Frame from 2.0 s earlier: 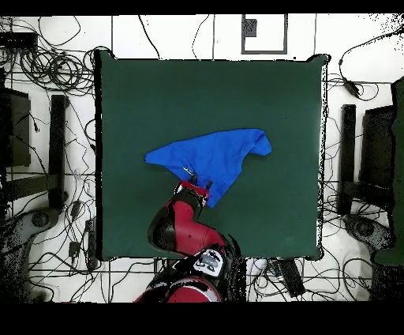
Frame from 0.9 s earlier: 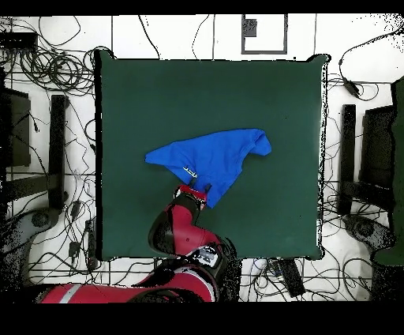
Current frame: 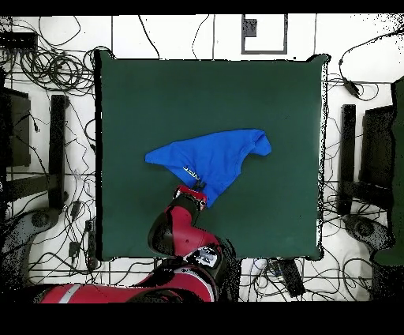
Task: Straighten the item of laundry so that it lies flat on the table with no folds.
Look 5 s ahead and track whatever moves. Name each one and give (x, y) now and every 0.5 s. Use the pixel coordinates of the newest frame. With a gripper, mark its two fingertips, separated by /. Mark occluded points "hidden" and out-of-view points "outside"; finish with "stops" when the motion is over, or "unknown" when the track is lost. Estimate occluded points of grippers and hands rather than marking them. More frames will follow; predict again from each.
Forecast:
gripper: (203, 180)/(203, 180) (198, 176)/(209, 180) (203, 176)/(213, 181) (200, 175)/(210, 181) (184, 174)/(195, 179) (195, 173)/(206, 178) (197, 178)/(208, 182) (194, 180)/(205, 184) (195, 179)/(206, 182) (201, 181)/(201, 181) (201, 181)/(201, 181)

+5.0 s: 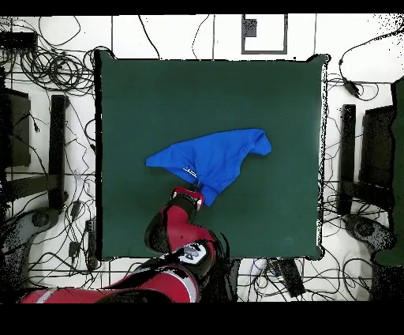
gripper: (201, 181)/(201, 181) (202, 180)/(202, 180) (201, 175)/(211, 180) (199, 175)/(210, 179) (198, 175)/(208, 180) (196, 175)/(207, 180) (196, 175)/(207, 180) (197, 175)/(208, 180) (196, 174)/(207, 179) (195, 173)/(206, 178) (200, 176)/(200, 176)

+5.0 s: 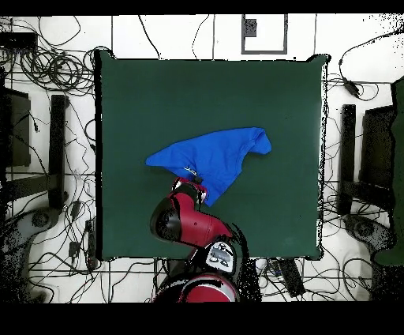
gripper: (200, 176)/(200, 176) (200, 176)/(200, 176) (200, 176)/(200, 176) (195, 173)/(205, 178) (193, 173)/(204, 178) (194, 173)/(205, 178) (196, 176)/(206, 181) (196, 176)/(206, 181) (195, 179)/(206, 184) (196, 181)/(206, 186) (201, 183)/(201, 183)

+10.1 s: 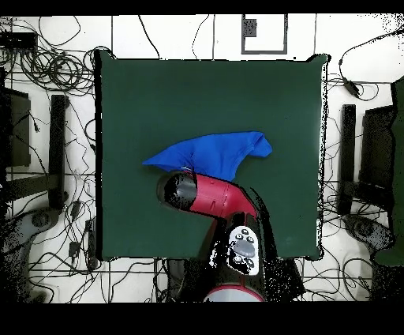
gripper: (196, 179)/(196, 179) (194, 174)/(194, 174) (194, 167)/(194, 167) (194, 166)/(194, 166) (194, 166)/(194, 166) (188, 162)/(200, 168) (189, 158)/(201, 163) (189, 160)/(201, 165) (190, 162)/(202, 167) (187, 169)/(199, 174) (186, 175)/(198, 180)

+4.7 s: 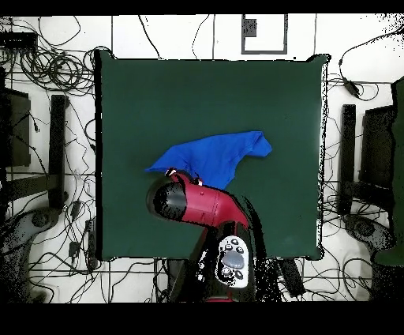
gripper: (186, 171)/(198, 176) (187, 176)/(198, 181) (185, 173)/(197, 178) (182, 172)/(194, 176) (184, 172)/(196, 177) (185, 173)/(196, 178) (185, 175)/(196, 180) (186, 180)/(198, 185) (187, 181)/(198, 186) (189, 182)/(195, 184) (192, 181)/(192, 181)

